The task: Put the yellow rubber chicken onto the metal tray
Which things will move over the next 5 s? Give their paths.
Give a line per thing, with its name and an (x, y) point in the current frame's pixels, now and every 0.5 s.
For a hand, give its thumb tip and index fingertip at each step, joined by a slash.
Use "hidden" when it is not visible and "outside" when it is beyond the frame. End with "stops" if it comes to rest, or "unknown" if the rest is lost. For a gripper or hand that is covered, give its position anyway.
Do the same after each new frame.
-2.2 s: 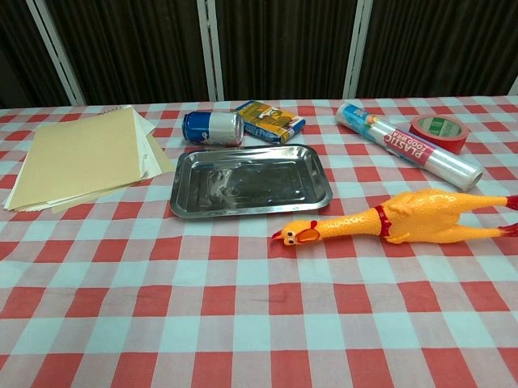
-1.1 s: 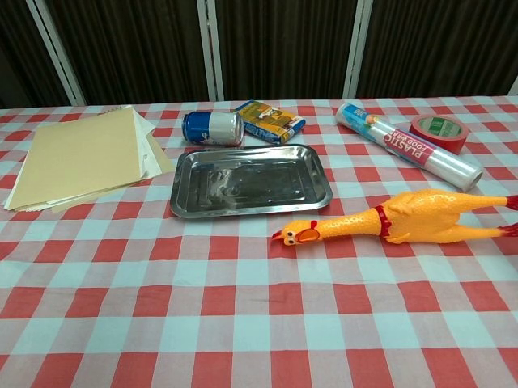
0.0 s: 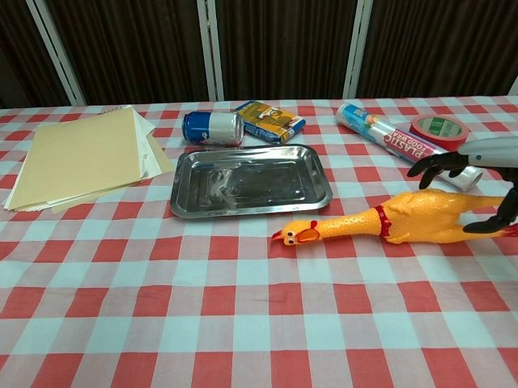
yellow rubber chicken: (404, 221) (405, 223) (408, 218) (409, 202) (397, 182) (369, 158) (339, 143) (317, 139) (309, 136) (296, 136) (284, 138)
left robot hand: outside outside outside outside (71, 137)/(114, 74) (166, 152)/(202, 92) (242, 156)/(265, 102) (277, 156)/(292, 107) (281, 161)/(291, 111) (293, 157)/(291, 111) (298, 153)/(288, 112)
right robot hand: (464, 229)/(408, 175) (453, 229)/(412, 191) (449, 221)/(418, 192) (450, 197)/(416, 167) (435, 169)/(402, 140) (408, 145)/(382, 118) (377, 129)/(354, 101) (354, 123)/(334, 96) (346, 120)/(327, 94) (342, 121)/(322, 94) (338, 125)/(320, 97)

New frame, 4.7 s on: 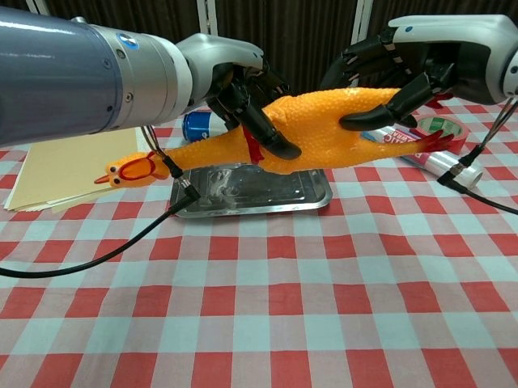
yellow rubber chicken: (290, 136) (280, 139) (291, 131) (297, 131) (294, 126) (295, 125) (308, 125) (312, 120) (272, 121) (236, 130) (222, 152)
left robot hand: (299, 153)/(291, 111) (296, 153)/(286, 113) (297, 158)/(288, 108) (288, 159)/(281, 112) (289, 152)/(276, 105) (291, 148)/(273, 102) (306, 97)/(274, 87) (212, 37)/(179, 67) (66, 21)/(79, 26) (15, 79)/(39, 55) (20, 113)/(37, 61)
right robot hand: (340, 122)/(321, 95) (338, 127)/(319, 99) (347, 99)/(333, 85) (350, 96)/(338, 82) (352, 94)/(338, 80) (355, 95)/(344, 81) (367, 92)/(355, 81) (369, 91)/(359, 81) (327, 95)/(321, 84) (285, 105)/(281, 96) (263, 127)/(260, 117)

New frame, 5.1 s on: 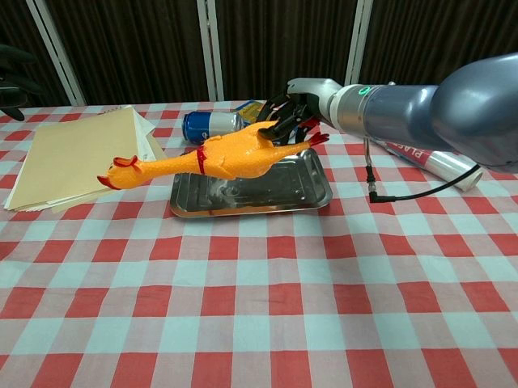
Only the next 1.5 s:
yellow rubber chicken: (220, 157) (236, 185) stops
right robot hand: (259, 132)/(257, 122) (266, 125)/(274, 90) (325, 79)/(329, 58) outside

